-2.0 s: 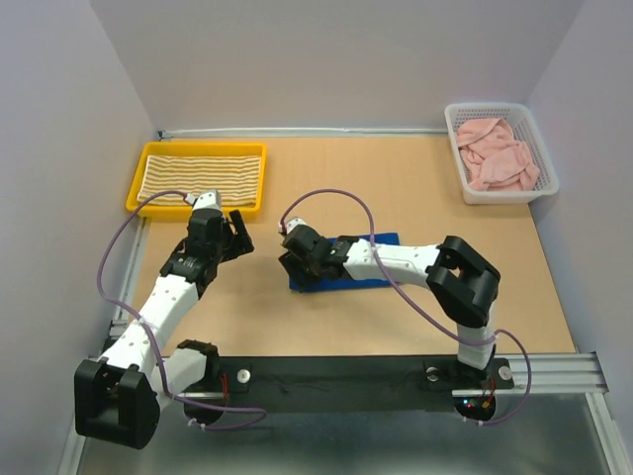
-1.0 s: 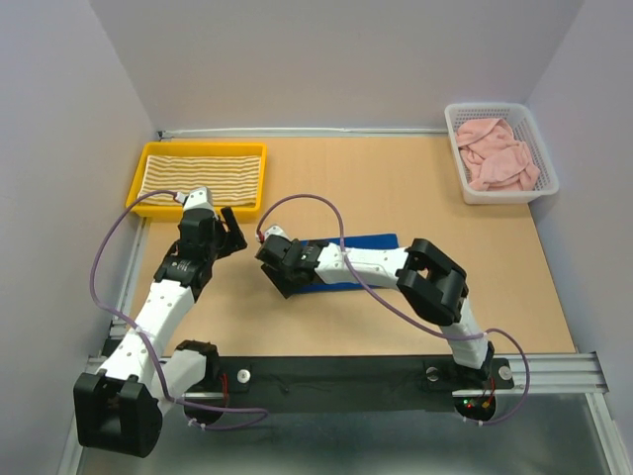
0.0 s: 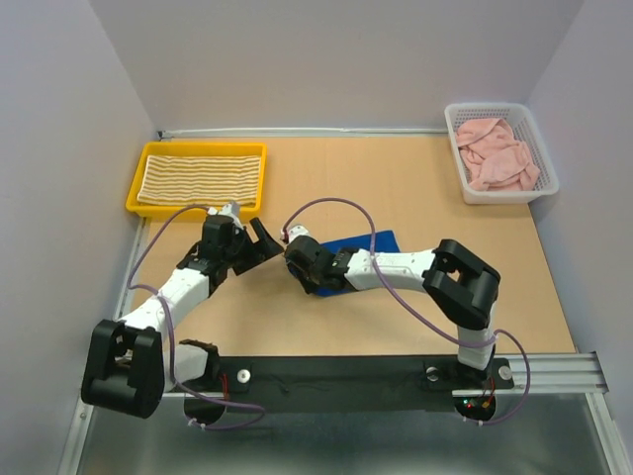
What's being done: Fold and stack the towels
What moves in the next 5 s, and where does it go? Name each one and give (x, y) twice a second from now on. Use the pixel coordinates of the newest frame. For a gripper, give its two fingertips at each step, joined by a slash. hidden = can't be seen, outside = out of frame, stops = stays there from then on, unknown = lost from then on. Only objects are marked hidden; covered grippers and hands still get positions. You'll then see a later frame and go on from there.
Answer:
blue towel: (346, 262) (345, 263) (343, 264) (341, 265) (338, 267) (329, 258) (288, 218) (260, 182) (241, 173) (232, 172) (224, 174)
robot's left gripper: (260, 260)/(282, 249) (281, 273)/(300, 256) (291, 274)/(309, 257) (298, 270)/(305, 264) (294, 270)/(296, 268) (288, 257)/(289, 257) (253, 187)/(254, 187) (220, 152)/(222, 152) (200, 156)/(201, 156) (187, 156)/(188, 156) (179, 163)/(179, 163)
robot's right gripper: (305, 281)/(306, 280) (304, 280)/(304, 279) (299, 278)/(300, 278) (297, 282)/(303, 279) (301, 270)/(326, 258) (341, 260)/(370, 250) (354, 276)/(383, 262) (353, 286)/(380, 268) (349, 285)/(377, 266) (350, 286)/(376, 268) (352, 289)/(378, 271)

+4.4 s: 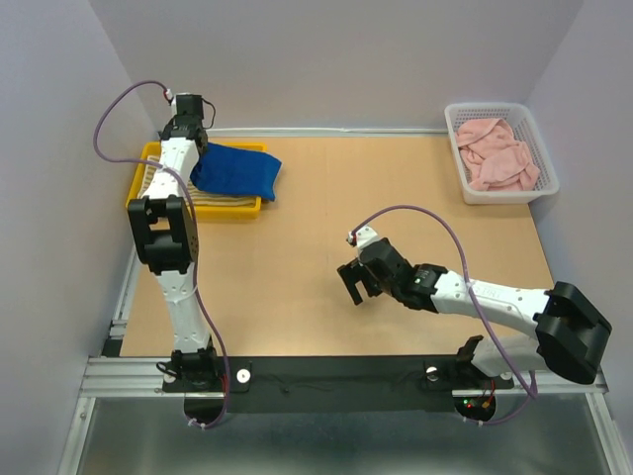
blue towel: (233, 171) (226, 174) (218, 176) (214, 177) (209, 178) stops
pink towel: (497, 154) (497, 154) (497, 154) (497, 154) (497, 154) (497, 154) (496, 154) (495, 154) (501, 107) (423, 122) (356, 187)
robot's left gripper: (188, 156)/(189, 156) (181, 162)/(182, 162) (173, 169)/(174, 169) (168, 166)/(169, 166) (145, 166)/(168, 161) (166, 147)/(198, 138) (233, 235)/(265, 235) (237, 234)/(269, 235) (238, 234)/(270, 235) (235, 227)/(267, 228) (234, 224)/(266, 225)
robot's right gripper: (349, 286)/(376, 268) (351, 289)/(378, 270) (351, 290)/(378, 271) (352, 290)/(379, 272) (351, 289)/(377, 270) (358, 228)/(390, 220) (464, 149)/(494, 163) (482, 171)/(496, 179) (514, 112)/(515, 113) (470, 23)/(472, 22) (392, 225)/(412, 226)

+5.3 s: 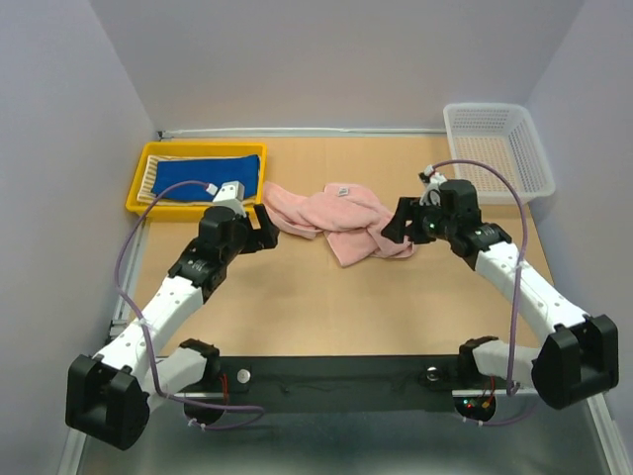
pink towel: (343, 220) (343, 220) (344, 219) (349, 219) (358, 223) (342, 245) (335, 248) (374, 225) stops
robot's left gripper: (248, 232)/(278, 229) (275, 239)/(297, 227) (289, 232)/(302, 223) (290, 237)/(290, 237) (299, 246)/(299, 246) (298, 304)/(318, 304) (258, 268)/(278, 263) (261, 265)/(283, 260) (294, 283)/(316, 281) (314, 279)/(332, 276) (325, 279)/(326, 279)
robot's right gripper: (380, 232)/(399, 231) (347, 256)/(367, 247) (346, 250)/(368, 241) (373, 230)/(396, 227) (398, 192)/(422, 193) (355, 248)/(376, 242) (367, 255)/(385, 252) (392, 209)/(411, 207) (402, 225)/(428, 228) (401, 250)/(426, 256) (401, 268)/(424, 276)

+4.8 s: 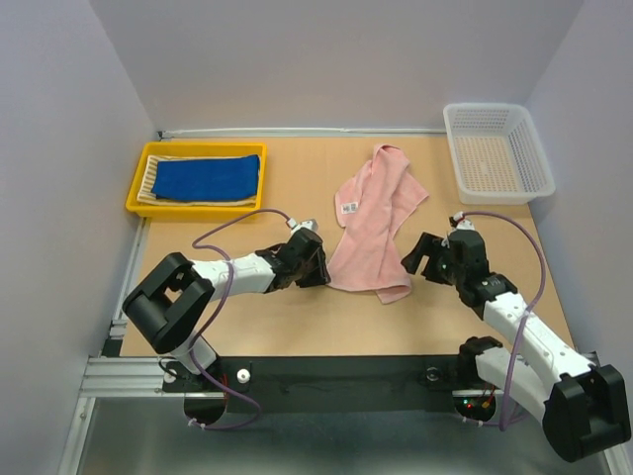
pink towel: (375, 225) (377, 219) (379, 212) (380, 207) (379, 204) (378, 204) (376, 201) (352, 176) (330, 173) (335, 184) (336, 183)
robot's left gripper: (321, 280)/(330, 279) (326, 274)/(326, 274) (339, 220)/(339, 220) (349, 190)/(349, 190) (357, 176)/(357, 176) (354, 175)/(354, 175) (336, 160)/(336, 160) (278, 112)/(278, 112) (204, 67)/(204, 67) (201, 83)/(201, 83) (225, 18)/(225, 18)
robot's right gripper: (402, 260)/(426, 267) (400, 277)/(421, 284) (391, 282)/(411, 288) (379, 277)/(398, 278) (361, 285)/(383, 280) (347, 283)/(370, 280) (364, 277)/(364, 277) (391, 174)/(391, 174) (447, 69)/(447, 69) (478, 78)/(478, 78) (430, 29)/(430, 29)

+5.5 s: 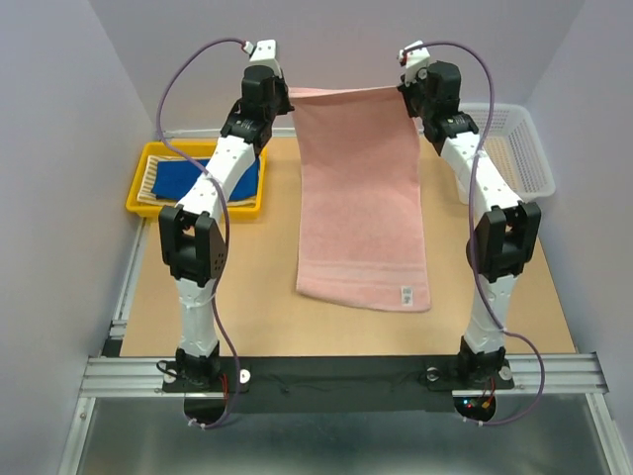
pink towel: (360, 200) (360, 206) (361, 223) (363, 229) (364, 233) (363, 236) (362, 237) (362, 237) (360, 233) (356, 224) (356, 224)
robot's left gripper: (283, 92)/(283, 92) (291, 116)/(291, 116) (295, 152)/(295, 152) (302, 205)/(302, 205) (295, 223)/(295, 223) (300, 255)/(300, 255) (285, 277)/(308, 270) (286, 259)/(306, 254) (301, 247)/(316, 245) (279, 231)/(306, 224) (262, 267)/(288, 256)
robot's right gripper: (412, 90)/(412, 90) (410, 134)/(410, 134) (423, 159)/(423, 159) (434, 204)/(434, 204) (438, 226)/(439, 225) (441, 244)/(442, 243) (433, 268)/(451, 254) (412, 247)/(421, 246) (400, 242)/(410, 243) (403, 221)/(414, 224) (415, 250)/(424, 256)

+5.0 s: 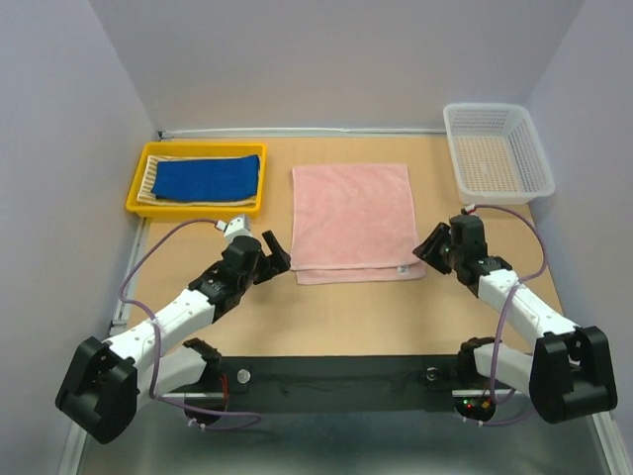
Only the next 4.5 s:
robot's left gripper: (262, 267)/(288, 256) (264, 266)/(290, 256) (265, 269)/(291, 259) (268, 270)/(294, 260) (269, 271)/(296, 262) (271, 271)/(298, 262) (274, 269)/(300, 261) (283, 265)/(297, 260) (291, 264)/(301, 261) (294, 263)/(294, 263)

